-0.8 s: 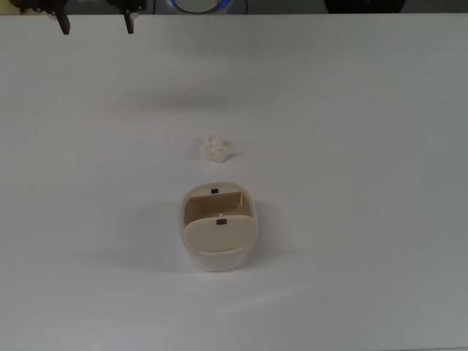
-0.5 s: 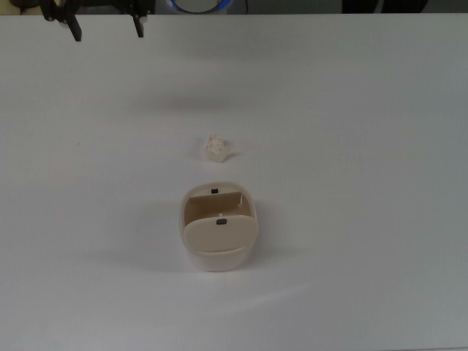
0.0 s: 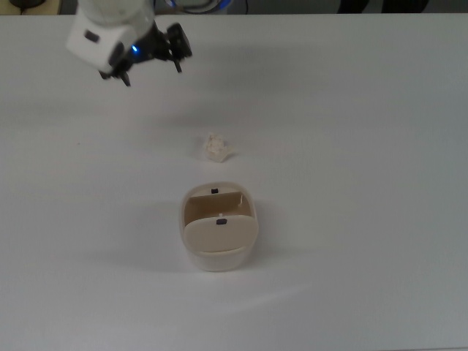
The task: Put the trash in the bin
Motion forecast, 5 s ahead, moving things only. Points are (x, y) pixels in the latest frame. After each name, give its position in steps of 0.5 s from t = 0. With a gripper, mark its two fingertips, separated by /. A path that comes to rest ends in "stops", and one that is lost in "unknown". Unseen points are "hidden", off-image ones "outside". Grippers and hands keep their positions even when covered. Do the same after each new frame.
crumpled white paper ball: (217, 148) (217, 148) (217, 148) (217, 149) (212, 152) (206, 160) hidden hidden (212, 219) stops
gripper: (130, 82)/(177, 70) (175, 133)/(214, 119) (203, 154)/(240, 138) (202, 158)/(230, 146) (205, 156)/(219, 151) (188, 156)/(206, 150) (191, 197)/(220, 191) (184, 180)/(234, 174) (148, 106)/(200, 106) (120, 68)/(177, 72) (121, 60)/(177, 64)

